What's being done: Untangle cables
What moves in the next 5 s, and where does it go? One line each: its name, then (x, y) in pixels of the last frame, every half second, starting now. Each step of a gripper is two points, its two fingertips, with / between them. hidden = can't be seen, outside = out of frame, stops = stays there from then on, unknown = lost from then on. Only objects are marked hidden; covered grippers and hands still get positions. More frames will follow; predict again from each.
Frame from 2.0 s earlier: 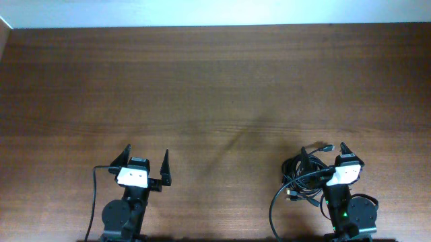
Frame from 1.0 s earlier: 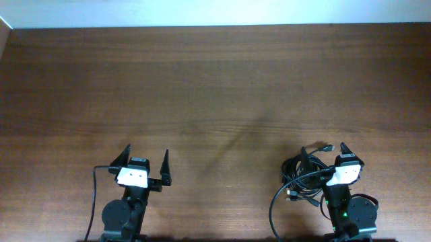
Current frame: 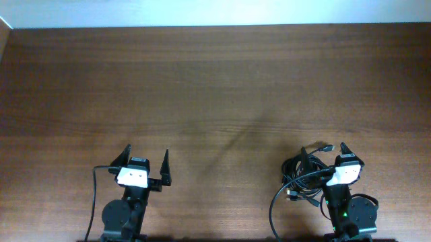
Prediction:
tangled black cable bundle: (304, 175) (304, 175) (304, 175) (304, 175) (304, 175) (304, 175) (304, 175) (301, 173) (292, 167) (257, 138) (225, 116)
robot's left gripper: (131, 145)/(167, 150) (133, 154)/(167, 159) (150, 143)/(181, 152) (163, 137)/(191, 150) (166, 143)/(192, 155) (166, 143)/(192, 155) (166, 143)/(192, 155) (166, 143)/(192, 155) (166, 143)/(192, 155) (182, 148)/(204, 161) (176, 140)/(201, 138)
robot's right gripper: (304, 148)/(339, 144) (304, 148)/(340, 144) (304, 148)/(339, 144) (304, 148)/(340, 144) (309, 159)/(347, 152) (298, 159)/(330, 157) (283, 161)/(312, 173) (282, 154)/(301, 163) (288, 159)/(288, 159) (254, 129)/(254, 129) (210, 107)/(210, 107)

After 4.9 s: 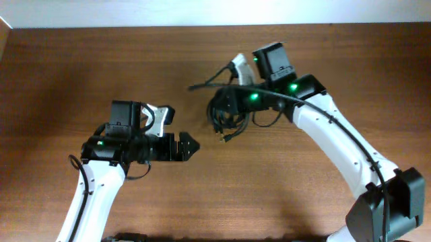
tangled black cable bundle: (228, 114) (211, 123) (204, 121) (197, 119) (194, 118) (207, 120) (220, 122) (232, 123) (237, 122) (243, 121) (237, 120)
robot's left gripper: (173, 147)/(199, 147) (177, 133)/(202, 128) (162, 130)/(190, 123) (151, 133)/(181, 125) (161, 135)/(174, 132) (186, 120)/(186, 120) (179, 111)/(180, 111) (217, 117)/(218, 117) (229, 113)/(229, 114) (236, 102)/(237, 103) (214, 105)/(214, 105)
robot's right gripper: (216, 104)/(217, 104) (196, 112)/(197, 112) (196, 112)/(196, 112) (182, 106)/(182, 106) (207, 93)/(207, 93) (223, 103)/(226, 104) (228, 104)/(243, 106) (224, 96)/(239, 99) (231, 92)/(247, 96) (238, 88)/(244, 90) (239, 95)/(239, 95)

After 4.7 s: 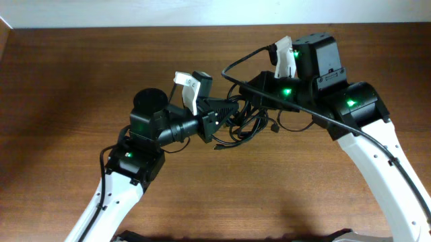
tangled black cable bundle: (245, 121) (232, 120) (225, 121) (228, 124) (232, 126) (239, 129) (240, 127) (242, 118) (233, 121) (226, 122) (222, 120)
robot's left gripper: (237, 104)/(238, 104) (209, 114)/(209, 114) (206, 112)/(206, 113) (215, 113)/(216, 113) (219, 112)/(219, 113) (230, 119)/(231, 120) (222, 118)/(223, 119) (218, 119)/(218, 120) (204, 122)/(212, 132) (207, 123)/(207, 123) (201, 121)/(201, 121)
robot's right gripper: (242, 91)/(242, 91) (233, 82)/(233, 82) (239, 95)/(253, 101) (220, 100)/(236, 108) (225, 102)/(240, 109) (234, 106)/(234, 107) (238, 111)/(238, 111) (242, 108)/(242, 108) (233, 106)/(233, 106) (230, 107)/(230, 107) (276, 76)/(278, 80)

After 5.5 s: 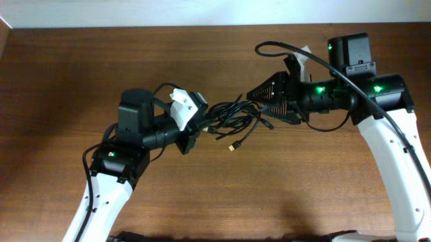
tangled black cable bundle: (233, 119) (245, 120) (256, 121) (246, 112) (223, 102) (224, 101) (243, 107) (277, 116) (245, 128) (236, 126) (231, 122)
robot's left gripper: (214, 118)/(214, 118) (229, 123)/(229, 123) (242, 123)/(242, 123) (230, 104)/(230, 104) (195, 101)/(195, 101) (191, 101)/(191, 101) (218, 115)/(218, 115) (208, 99)/(232, 114) (223, 104)/(244, 133) (219, 107)/(229, 117) (215, 110)/(216, 112)
robot's right gripper: (249, 97)/(260, 109) (248, 93)/(257, 103) (252, 97)/(254, 99) (249, 103)/(249, 103) (257, 99)/(260, 103) (261, 106)/(278, 114) (244, 105)/(249, 100) (283, 113)/(284, 113) (252, 122)/(253, 122) (243, 128)/(243, 127) (250, 121)/(269, 119)

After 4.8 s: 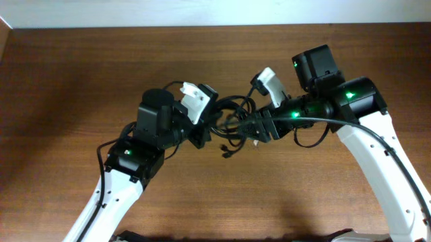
tangled black cable bundle: (234, 121) (228, 120) (222, 104) (204, 89) (197, 82) (204, 86) (207, 90) (215, 95) (226, 99) (236, 103) (240, 112)
robot's left gripper: (219, 111)/(221, 112) (215, 107)/(216, 108) (207, 92)/(209, 93) (177, 83)/(179, 83) (184, 86)/(186, 86) (193, 90)/(194, 90) (188, 88)/(190, 88) (205, 98)/(207, 99) (213, 91)/(215, 92) (235, 117)/(236, 119) (233, 123)/(234, 125)
robot's right gripper: (240, 130)/(254, 122) (252, 113)/(267, 109) (247, 116)/(253, 114) (247, 116)/(254, 115) (226, 111)/(239, 105) (232, 106)/(234, 105) (225, 108)/(225, 108) (220, 98)/(220, 98) (232, 111)/(232, 111) (242, 104)/(243, 104) (238, 102)/(250, 101)

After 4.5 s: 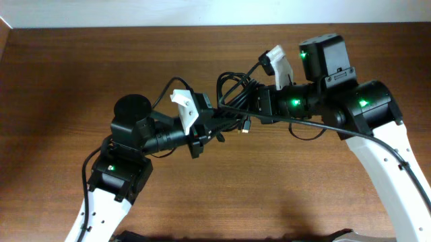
tangled black cable bundle: (236, 103) (240, 112) (244, 122) (248, 129) (247, 125) (247, 121) (259, 134) (272, 148) (259, 132) (246, 123) (238, 106)
robot's left gripper: (235, 117)/(236, 119) (233, 123)/(234, 125) (224, 110)/(225, 112) (237, 128)/(237, 131) (238, 117)/(239, 120) (237, 110)/(238, 112) (231, 98)/(242, 119) (232, 107)/(243, 131) (233, 114)/(243, 134) (241, 112)/(241, 113) (207, 84)/(208, 84)
robot's right gripper: (242, 104)/(243, 104) (238, 102)/(250, 101) (264, 107)/(284, 104) (272, 116)/(289, 109) (259, 147)/(271, 129) (255, 150)/(263, 134) (269, 135)/(270, 135) (273, 129)/(273, 129) (257, 116)/(257, 116) (253, 124)/(274, 109) (265, 117)/(297, 110)

